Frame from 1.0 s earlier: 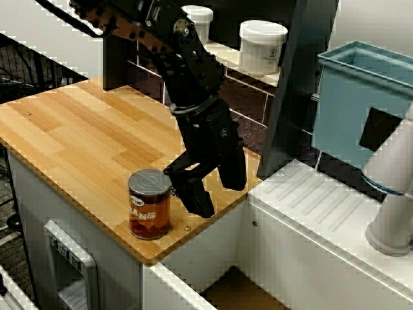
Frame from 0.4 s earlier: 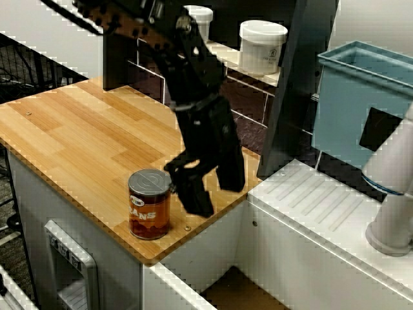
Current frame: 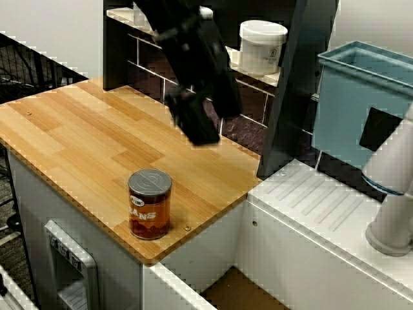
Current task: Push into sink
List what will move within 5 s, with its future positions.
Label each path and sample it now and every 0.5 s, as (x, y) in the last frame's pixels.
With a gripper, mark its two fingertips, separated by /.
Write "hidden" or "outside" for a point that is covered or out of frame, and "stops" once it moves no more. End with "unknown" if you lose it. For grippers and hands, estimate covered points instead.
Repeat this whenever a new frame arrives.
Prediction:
orange can of beans: (150, 204) (150, 204) (150, 204) (150, 204) (150, 204) (150, 204) (150, 204) (150, 204) (151, 205) (180, 201) (212, 200)
black robot gripper: (209, 141)/(233, 114) (160, 107)/(180, 78) (112, 74)/(126, 42) (74, 80)/(94, 48) (63, 135)/(95, 104) (70, 175)/(102, 142) (81, 201)/(106, 164) (97, 209)/(117, 170) (121, 216)/(138, 176) (157, 222)/(171, 180) (188, 229)/(204, 186)

